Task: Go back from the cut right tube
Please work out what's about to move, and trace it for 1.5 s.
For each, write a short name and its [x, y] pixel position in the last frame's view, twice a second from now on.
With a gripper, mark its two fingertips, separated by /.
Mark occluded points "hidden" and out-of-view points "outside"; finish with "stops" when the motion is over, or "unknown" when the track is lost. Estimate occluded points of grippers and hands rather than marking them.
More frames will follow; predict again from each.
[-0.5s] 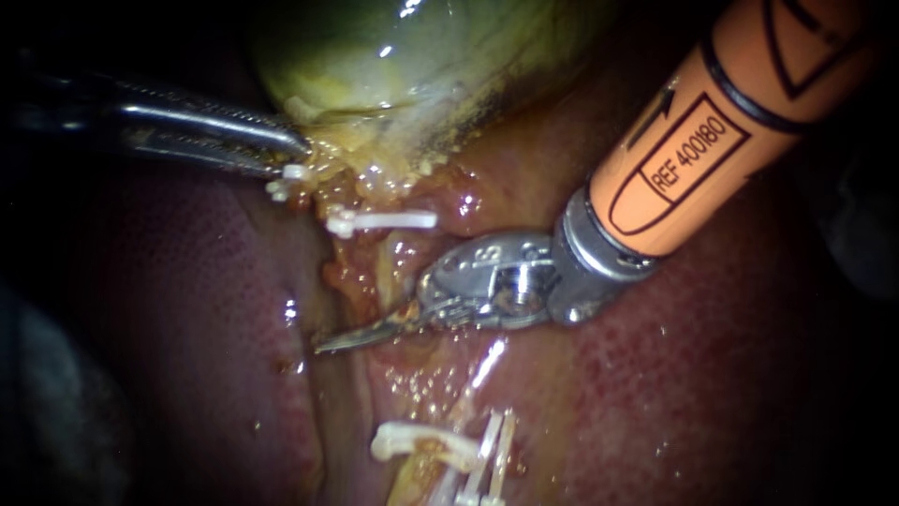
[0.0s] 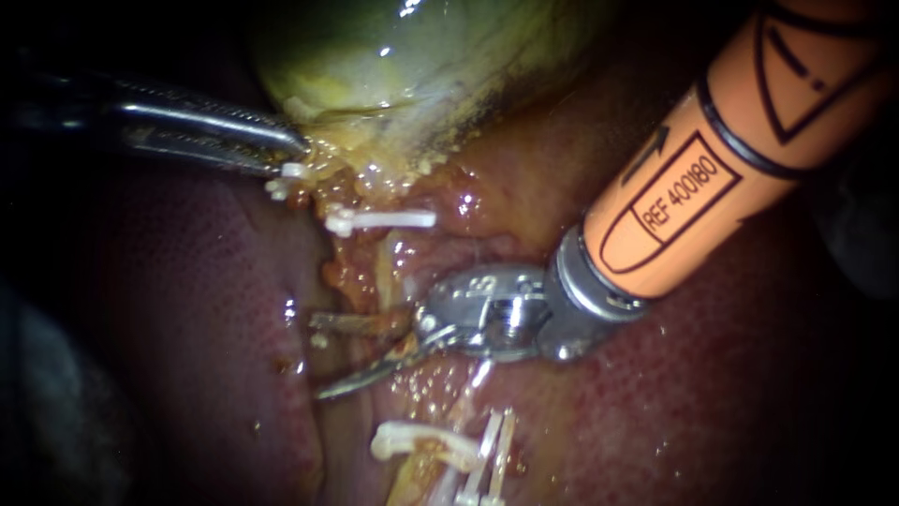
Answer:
left gripper: [309, 146]/[295, 174] [306, 145]/[294, 173] [305, 145]/[292, 173] [339, 161]/[326, 188]
right gripper: [310, 322]/[316, 396] [433, 319]/[438, 403] [563, 247]/[563, 337] [573, 243]/[573, 333]

